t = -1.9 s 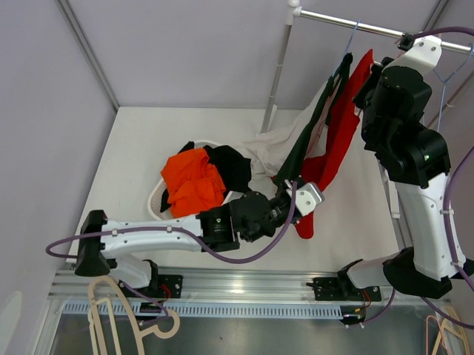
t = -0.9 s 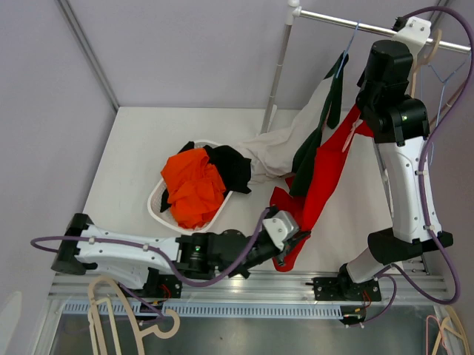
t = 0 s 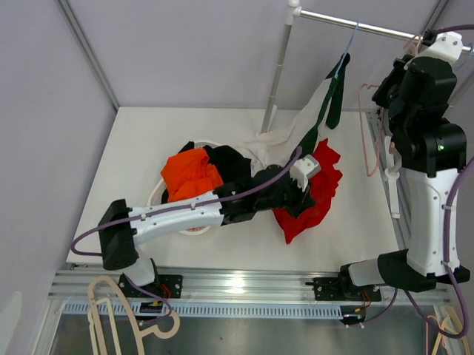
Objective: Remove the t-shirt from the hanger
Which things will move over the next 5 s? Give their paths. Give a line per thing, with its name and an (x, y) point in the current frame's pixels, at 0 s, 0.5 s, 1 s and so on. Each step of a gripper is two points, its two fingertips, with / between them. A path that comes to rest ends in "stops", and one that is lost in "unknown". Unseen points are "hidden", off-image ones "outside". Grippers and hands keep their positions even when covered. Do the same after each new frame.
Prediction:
red t-shirt: (311, 192) (274, 189) (186, 141) (195, 131) (198, 159) (201, 183) stops
pink wire hanger: (381, 111) (376, 91) (376, 81) (388, 83) (386, 87) (384, 90) (381, 87) (382, 87) (384, 87) (384, 85) (386, 83)
robot's left gripper: (315, 203)/(315, 203) (268, 118)/(268, 118) outside (189, 11)/(189, 11) (163, 91)/(163, 91) (196, 160)/(196, 160) (214, 184)/(219, 182) (209, 179)/(229, 173) (189, 149)/(216, 150) (186, 152)/(214, 154) (182, 153)/(210, 155)
robot's right gripper: (387, 80)/(387, 80) (383, 50)/(383, 50) (389, 44)/(389, 44) (405, 48)/(405, 48) (389, 62)/(389, 62) (382, 59)/(411, 69) (358, 43)/(381, 51) (326, 60)/(344, 66) (318, 61)/(339, 66) (328, 58)/(350, 63) (338, 60)/(338, 60)

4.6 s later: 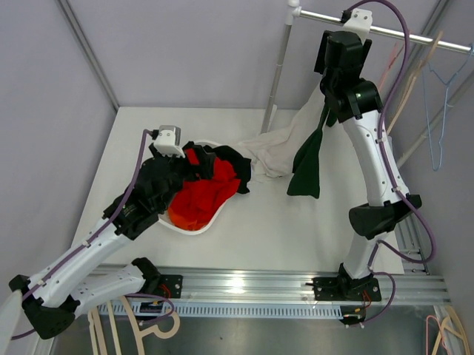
green and white t-shirt: (296, 142) (292, 142) (288, 143) (289, 141) (287, 146) (290, 145) (289, 158) (290, 167) (300, 170) (300, 144) (290, 143)
blue wire hanger: hidden hidden hidden hidden (326, 81) (331, 77) hidden (332, 82) (337, 87) (347, 98) (353, 125)
robot's left gripper: (186, 152)/(214, 154) (180, 153)/(208, 155) (191, 156)/(220, 164) (253, 161)/(277, 188) (303, 173)/(322, 201) (322, 181)/(322, 181) (294, 200)/(294, 200) (292, 230)/(292, 230) (317, 234)/(317, 234) (315, 201)/(315, 201) (299, 85)/(299, 85)
robot's right gripper: (329, 57)/(350, 62) (338, 60)/(338, 60) (328, 52)/(328, 52) (337, 57)/(337, 57) (332, 65)/(332, 65) (339, 64)/(339, 64) (351, 52)/(351, 52) (351, 48)/(351, 48) (346, 56)/(346, 56) (353, 66)/(353, 66) (354, 97)/(354, 97)

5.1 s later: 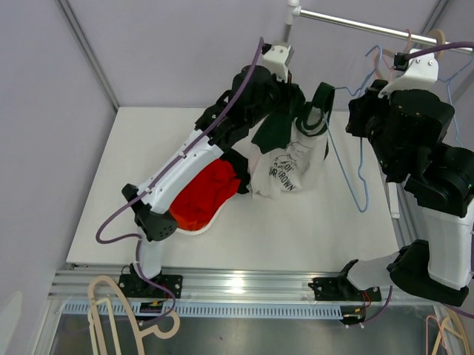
green and white t-shirt: (289, 143) (283, 157) (269, 133) (216, 128) (152, 133) (183, 133) (187, 160) (192, 184) (201, 184) (204, 185) (204, 185)
pink wire hanger: (389, 84) (387, 83) (391, 85) (394, 83) (396, 80) (396, 78) (398, 73) (394, 81) (391, 84) stops
blue wire hanger: (354, 129) (363, 137) (340, 111) (341, 88) (354, 67) (353, 59) (350, 56) (344, 68) (340, 74) (338, 74) (333, 73)
robot's left gripper: (295, 92)/(295, 92) (281, 128)/(281, 128) (271, 97)/(271, 97) (169, 14)/(169, 14) outside (162, 17)/(162, 17) (175, 78)/(175, 78) (191, 152)/(191, 152) (197, 200)/(197, 200) (211, 218)/(211, 218) (212, 217)/(212, 217)
robot's right gripper: (353, 101)/(353, 101) (362, 110)/(362, 110) (348, 97)/(348, 97) (351, 45)/(351, 45) (361, 35)/(361, 35) (360, 33)/(360, 33) (357, 31)/(357, 31) (351, 51)/(351, 51) (348, 56)/(348, 56) (347, 54)/(347, 54) (342, 51)/(342, 51)

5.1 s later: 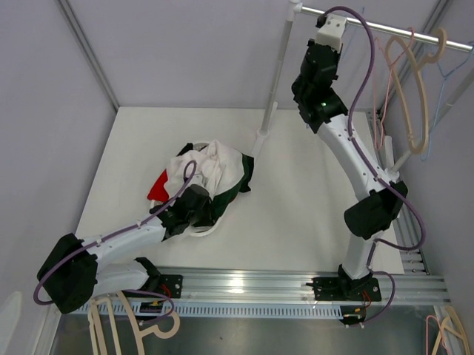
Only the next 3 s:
blue wire hanger: (332, 72) (345, 63) (351, 69) (346, 73) (345, 75) (344, 76) (347, 72)
robot's left gripper: (213, 217)/(213, 217) (215, 217)/(215, 217) (217, 217)/(217, 217) (217, 217)/(217, 217) (218, 218)/(218, 218) (199, 204)/(224, 204) (180, 185)/(208, 185)
robot's right gripper: (337, 52)/(337, 52) (350, 46)/(350, 46) (366, 47)/(366, 47) (354, 55)/(356, 56) (343, 56)/(349, 59) (344, 67)/(379, 80) (353, 90)/(390, 102)

